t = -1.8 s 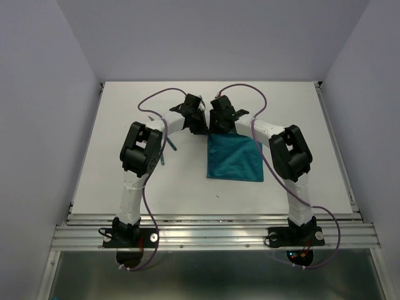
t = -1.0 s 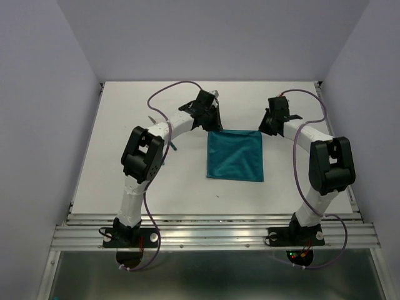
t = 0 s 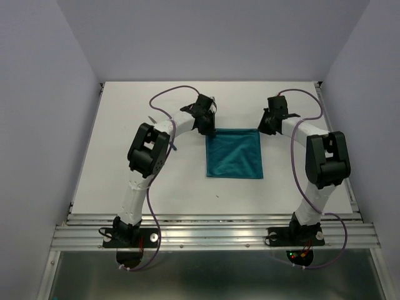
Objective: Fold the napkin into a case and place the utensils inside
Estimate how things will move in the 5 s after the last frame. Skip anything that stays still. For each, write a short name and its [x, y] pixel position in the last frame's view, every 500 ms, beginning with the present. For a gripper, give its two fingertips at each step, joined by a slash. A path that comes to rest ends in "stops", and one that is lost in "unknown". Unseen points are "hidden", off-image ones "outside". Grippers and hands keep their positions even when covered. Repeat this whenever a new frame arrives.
teal cloth napkin: [234, 154] [234, 154] [234, 154] [223, 163] [223, 163] [223, 163] [223, 163] [223, 163] [221, 163] [214, 161] [214, 161]
robot's left gripper: [213, 135]/[215, 134] [223, 129]/[225, 129] [224, 131]/[226, 131] [232, 142]/[234, 142] [230, 132]/[242, 133] [238, 142]/[250, 144] [230, 136]/[243, 137] [243, 136]/[257, 138] [234, 135]/[248, 138] [218, 116]/[233, 116] [229, 135]/[245, 136]
robot's right gripper: [260, 130]/[262, 130] [253, 131]/[262, 134] [253, 133]/[255, 134] [243, 141]/[249, 143] [267, 134]/[281, 143] [267, 152]/[280, 161] [258, 149]/[270, 156] [260, 151]/[272, 159] [249, 157]/[251, 159] [234, 154]/[236, 155] [266, 148]/[279, 158]

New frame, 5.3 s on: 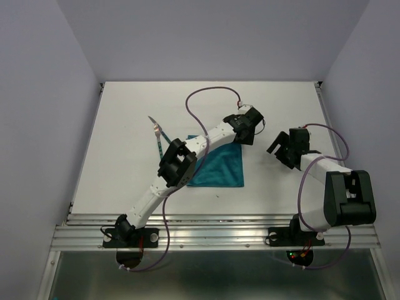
robot's left gripper: [231, 140]/[245, 142] [227, 139]/[240, 141] [231, 139]/[234, 139] [231, 141]/[231, 141] [232, 138]/[232, 138] [233, 137]/[233, 137] [232, 138]/[232, 138] [232, 135]/[232, 135] stops
robot's right gripper: [268, 150]/[281, 160] [266, 150]/[279, 160] [265, 150]/[279, 160] [264, 152]/[277, 161] [252, 156]/[265, 163] [235, 158]/[247, 163] [229, 156]/[239, 161] [227, 155]/[237, 159] [227, 154]/[237, 158] stops

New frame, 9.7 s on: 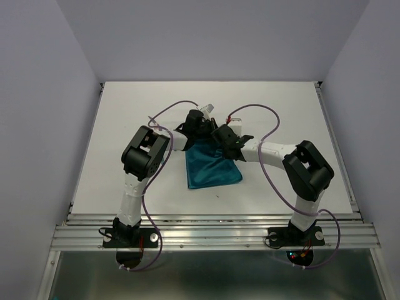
robot's left gripper: [227, 138]/[227, 138] [227, 140]/[227, 140] [227, 140]/[227, 140] [227, 140]/[227, 140] [227, 140]/[227, 140] [227, 140]/[227, 140] [226, 139]/[226, 139] [223, 140]/[227, 139] [221, 135]/[227, 134] [216, 138]/[216, 138] [216, 139]/[216, 139]
robot's right gripper: [231, 152]/[231, 152] [232, 153]/[232, 153] [227, 144]/[240, 146] [224, 141]/[236, 141] [220, 145]/[231, 144] [219, 146]/[228, 146] [221, 145]/[222, 145] [221, 145]/[221, 145] [223, 145]/[223, 145] [225, 145]/[225, 145] [222, 141]/[222, 141]

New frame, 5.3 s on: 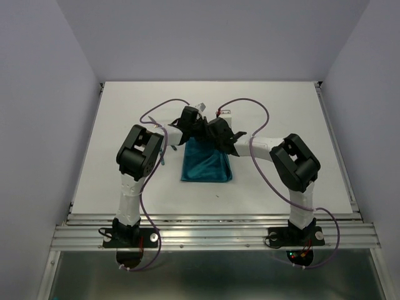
teal cloth napkin: [207, 159] [204, 159] [202, 159] [202, 159] [202, 159] [201, 162] [200, 163] [199, 164] [198, 166] stops
robot's left gripper: [216, 139]/[216, 139] [215, 138]/[215, 138] [215, 138]/[215, 138] [215, 138]/[215, 138] [215, 138]/[215, 138] [212, 142]/[212, 142] [212, 142]/[212, 142] [210, 142]/[210, 142] [203, 145]/[203, 145] [202, 151]/[202, 151] [200, 148]/[200, 148]
robot's right gripper: [221, 141]/[221, 141] [220, 142]/[220, 142] [219, 144]/[223, 143] [214, 143]/[219, 142] [214, 142]/[219, 141] [215, 141]/[220, 140] [218, 139]/[218, 139] [215, 142]/[215, 142] [210, 143]/[210, 143] [212, 144]/[212, 144] [213, 145]/[213, 145]

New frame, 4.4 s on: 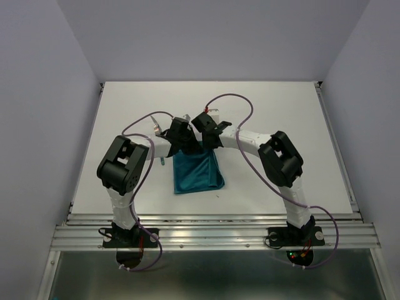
teal cloth napkin: [197, 168] [197, 167] [198, 166] [198, 164] [200, 165] [202, 165] [202, 165] [201, 164] stops
robot's left gripper: [202, 150]/[202, 150] [201, 146]/[201, 146] [202, 149]/[202, 149] [203, 148]/[203, 148] [202, 148]/[202, 148] [202, 148]/[202, 148] [202, 148]/[202, 148] [202, 148]/[202, 148] [201, 148]/[201, 148] [197, 147]/[198, 147] [202, 161]/[205, 160]
robot's right gripper: [212, 144]/[212, 144] [213, 145]/[213, 145] [213, 145]/[213, 145] [210, 142]/[211, 142] [206, 143]/[215, 143] [208, 141]/[216, 141] [215, 143]/[215, 143] [210, 138]/[210, 138] [210, 142]/[210, 142] [210, 142]/[210, 142] [207, 137]/[207, 137]

